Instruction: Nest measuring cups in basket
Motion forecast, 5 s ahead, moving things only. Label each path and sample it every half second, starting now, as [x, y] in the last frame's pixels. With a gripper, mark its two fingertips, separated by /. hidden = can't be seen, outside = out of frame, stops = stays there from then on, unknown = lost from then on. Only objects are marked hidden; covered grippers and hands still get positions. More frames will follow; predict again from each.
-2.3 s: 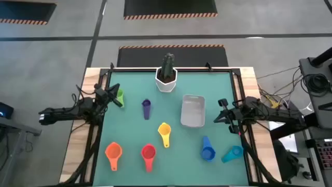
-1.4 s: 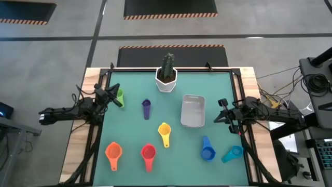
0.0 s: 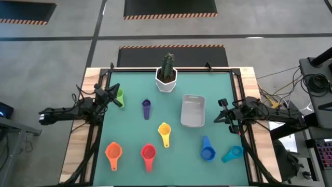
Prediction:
robot's left gripper: [120, 84]/[120, 84] [120, 84]/[120, 84] [120, 84]/[120, 84] [122, 88]/[122, 88] [130, 91]/[130, 91] [140, 112]/[140, 112] [146, 142]/[146, 142] [150, 161]/[150, 161] [151, 160]/[151, 164] [153, 159]/[154, 164] [155, 158]/[157, 165]
robot's right gripper: [215, 122]/[215, 122] [216, 115]/[216, 115] [217, 102]/[217, 102] [215, 98]/[215, 98] [213, 97]/[213, 97] [214, 97]/[214, 97] [218, 94]/[218, 94] [220, 93]/[220, 93] stops

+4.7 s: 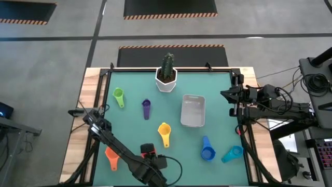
red measuring cup: [148, 156] [148, 156] [148, 156] [149, 156] [149, 155] [139, 153] [126, 152] [115, 151] [110, 153] stops
robot's left gripper: [154, 158]/[155, 163] [156, 157]/[157, 164] [153, 154]/[155, 160] [153, 155]/[154, 159] [153, 157]/[153, 157] [150, 150]/[150, 150] [138, 145]/[138, 145] [119, 157]/[119, 157] [113, 153]/[113, 153] [115, 153]/[115, 153] [118, 154]/[118, 154]
robot's right gripper: [221, 92]/[221, 92] [221, 92]/[221, 92] [221, 92]/[221, 92] [220, 93]/[220, 93] [220, 93]/[220, 93] [219, 93]/[219, 93] [214, 94]/[214, 94] stops

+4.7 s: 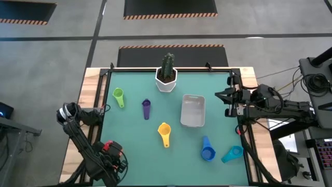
robot's left gripper: [116, 153]/[116, 153] [118, 153]/[118, 153] [117, 153]/[119, 155] [133, 150]/[135, 153] [149, 148]/[150, 151] [155, 142]/[156, 145] [160, 140]/[161, 143] [164, 134]/[166, 137] [171, 137]/[172, 140] [179, 141]/[180, 145] [190, 148]/[190, 151]
robot's right gripper: [215, 94]/[215, 94] [215, 94]/[215, 94] [215, 94]/[215, 94] [215, 94]/[215, 94] [215, 94]/[215, 94] [214, 94]/[214, 94] [214, 94]/[214, 94] [214, 94]/[214, 94] [215, 97]/[215, 97] [223, 122]/[223, 122] [229, 128]/[229, 128]

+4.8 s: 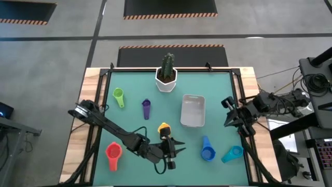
dark blue measuring cup: [208, 150] [208, 150] [208, 150] [208, 150] [208, 150] [208, 150] [208, 150] [208, 149] [206, 149] [205, 148] [193, 146]
robot's left gripper: [185, 144]/[186, 147] [194, 152]/[194, 155] [201, 153]/[200, 156] [205, 151]/[202, 157] [206, 152]/[203, 158] [207, 153]/[203, 159] [206, 153]/[203, 158] [204, 154]/[201, 158] [203, 155]/[202, 157] [203, 157]/[203, 157] [197, 156]/[197, 156]
robot's right gripper: [226, 125]/[226, 125] [236, 130]/[236, 130] [241, 128]/[241, 128] stops

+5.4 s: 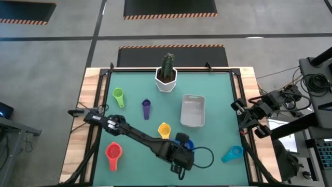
dark blue measuring cup: [184, 144] [159, 140] [139, 142] [114, 146] [109, 151] [110, 152] stops
robot's left gripper: [186, 152]/[186, 152] [162, 145]/[162, 145] [147, 146]/[147, 146] [119, 147]/[119, 147] [115, 150]/[115, 150] [116, 152]/[116, 152] [117, 152]/[117, 152] [117, 151]/[117, 152] [115, 151]/[118, 152] [115, 151]/[118, 153] [108, 155]/[108, 155]

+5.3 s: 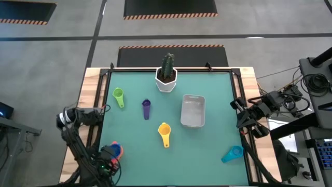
robot's left gripper: [104, 156]/[104, 156] [99, 154]/[99, 154] [100, 158]/[100, 158] [99, 157]/[99, 157] [99, 157]/[99, 157] [101, 159]/[101, 159] [102, 160]/[102, 160] [106, 164]/[106, 164] [110, 166]/[110, 166] [123, 165]/[123, 165] [127, 159]/[127, 159]

